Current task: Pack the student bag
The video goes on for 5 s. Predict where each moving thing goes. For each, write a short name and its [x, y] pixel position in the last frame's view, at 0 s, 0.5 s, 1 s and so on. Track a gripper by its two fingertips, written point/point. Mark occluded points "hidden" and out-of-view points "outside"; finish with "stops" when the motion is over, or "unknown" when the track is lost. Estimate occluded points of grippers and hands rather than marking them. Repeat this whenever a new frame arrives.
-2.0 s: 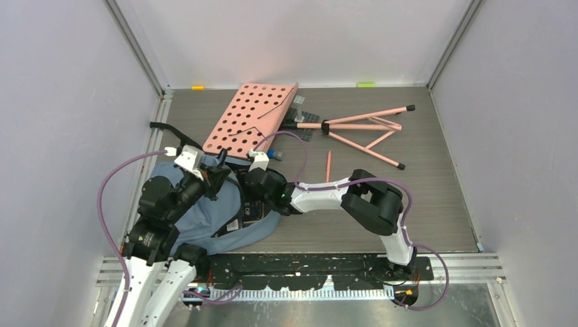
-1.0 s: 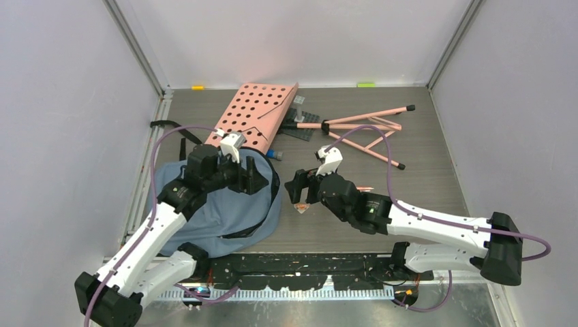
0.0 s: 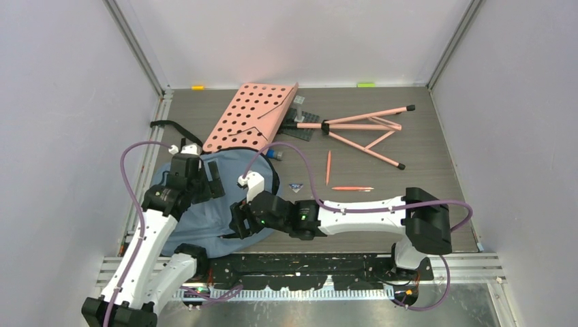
left gripper: [216, 172]/[220, 192] [212, 181]/[214, 194] [208, 190]/[208, 196] stops
right gripper: [232, 214]/[238, 237] [225, 217]/[232, 239] [217, 219]/[225, 242] [216, 223]/[225, 244] [218, 228]/[225, 243] [219, 231]/[224, 243] [221, 233]/[224, 241] [223, 233]/[226, 238] [225, 234]/[232, 240] [223, 235]/[241, 248] [222, 235]/[239, 249]

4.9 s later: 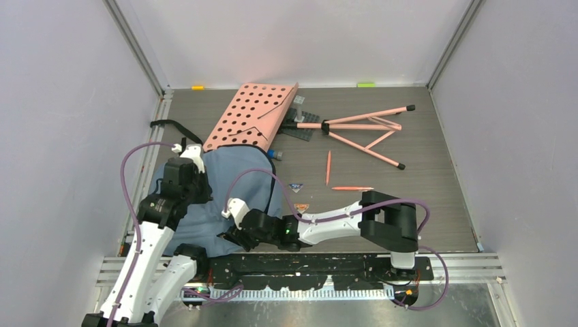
left gripper: [210, 194]/[208, 199] [210, 194]/[208, 199] [210, 194]/[208, 199] [210, 194]/[208, 199] [210, 194]/[208, 198] [210, 193]/[208, 198] [210, 193]/[209, 198] [211, 192]/[209, 198] [214, 184]/[216, 196] [215, 175]/[223, 195] [219, 189]/[220, 200]
right gripper: [222, 235]/[239, 248] [219, 237]/[238, 249] [218, 237]/[237, 251] [218, 237]/[235, 255] [218, 234]/[233, 249] [219, 233]/[233, 240] [222, 232]/[232, 237] [226, 231]/[231, 234] [231, 231]/[235, 234] [235, 231]/[239, 234] [241, 227]/[245, 230]

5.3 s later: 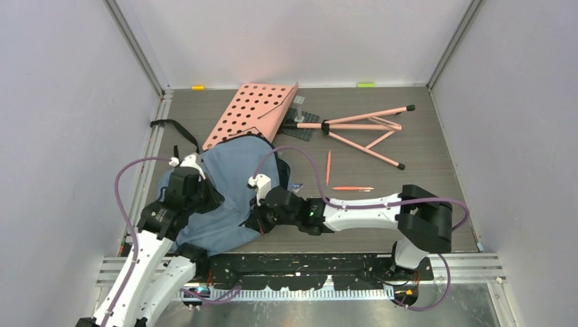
left gripper: [221, 198]/[219, 202] [218, 198]/[215, 203] [215, 199]/[212, 203] [229, 178]/[230, 191] [253, 172]/[254, 192] [281, 201]/[273, 215] [280, 205]/[275, 213] [273, 208]/[269, 214] [267, 206]/[264, 218] [273, 203]/[269, 220] [288, 199]/[282, 218]
right gripper: [245, 224]/[249, 227] [262, 212]/[265, 215] [279, 200]/[281, 203] [283, 196]/[286, 201] [287, 193]/[289, 199] [289, 192]/[292, 198] [289, 191]/[292, 196] [288, 178]/[290, 183] [286, 170]/[290, 184] [290, 165]/[293, 185] [298, 164]/[297, 183]

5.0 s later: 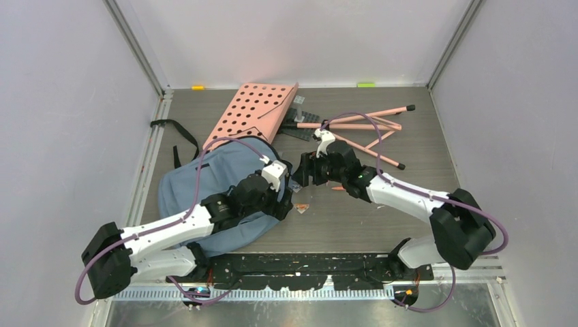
blue backpack: [225, 196] [225, 196] [224, 197] [220, 200] [215, 204] [215, 204] [215, 204] [215, 204] [216, 206] [220, 208] [221, 210]
left gripper: [290, 199]/[283, 218] [285, 200]/[280, 213] [278, 203]/[275, 211] [260, 210]/[256, 219] [242, 217]/[238, 228] [263, 197]/[263, 221] [273, 188]/[275, 211] [278, 196]/[275, 208] [275, 205]/[271, 211] [270, 219]/[267, 223] [276, 225]/[271, 230]
right gripper: [299, 163]/[297, 183] [296, 168]/[297, 180] [293, 170]/[296, 176] [286, 167]/[290, 172] [280, 164]/[283, 168] [275, 172]/[279, 176] [280, 174]/[284, 179] [282, 174]/[286, 179] [283, 175]/[287, 179] [279, 170]/[283, 173] [267, 167]/[272, 171]

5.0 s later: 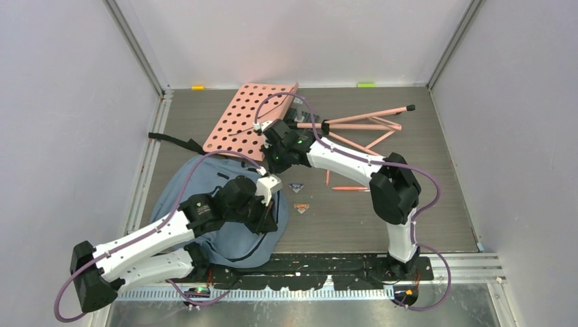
left gripper: [275, 225]/[271, 229] [281, 226]/[276, 231] [280, 225]/[275, 230] [272, 218]/[268, 223] [259, 202]/[254, 209] [266, 181]/[263, 198] [231, 141]/[235, 165] [208, 138]/[215, 158] [206, 152]/[212, 166] [209, 161]/[212, 169] [211, 167]/[211, 172]
right gripper: [267, 167]/[272, 171] [260, 164]/[265, 167] [255, 162]/[260, 166] [257, 154]/[261, 160] [281, 139]/[282, 156] [301, 139]/[300, 162] [304, 143]/[302, 167] [281, 155]/[281, 178] [252, 169]/[257, 193] [245, 173]/[251, 196] [232, 170]/[242, 194]

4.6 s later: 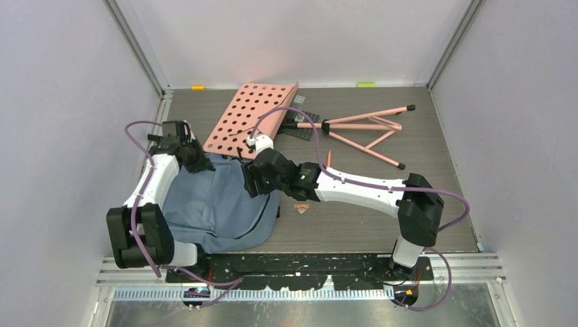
left gripper: [210, 163]/[212, 169] [211, 169]/[210, 173] [213, 172]/[211, 176] [215, 172]/[212, 176] [215, 174]/[212, 178] [212, 187]/[210, 192] [208, 189]/[209, 199] [203, 184]/[211, 202] [198, 177]/[212, 203] [194, 151]/[207, 177] [190, 145]/[202, 172]
right gripper: [245, 173]/[251, 196] [229, 170]/[239, 193] [232, 161]/[244, 179] [226, 162]/[238, 174] [228, 166]/[233, 170] [228, 165]/[234, 169] [228, 161]/[235, 167] [228, 155]/[236, 166] [228, 149]/[237, 165] [226, 144]/[228, 166] [218, 154]/[219, 175]

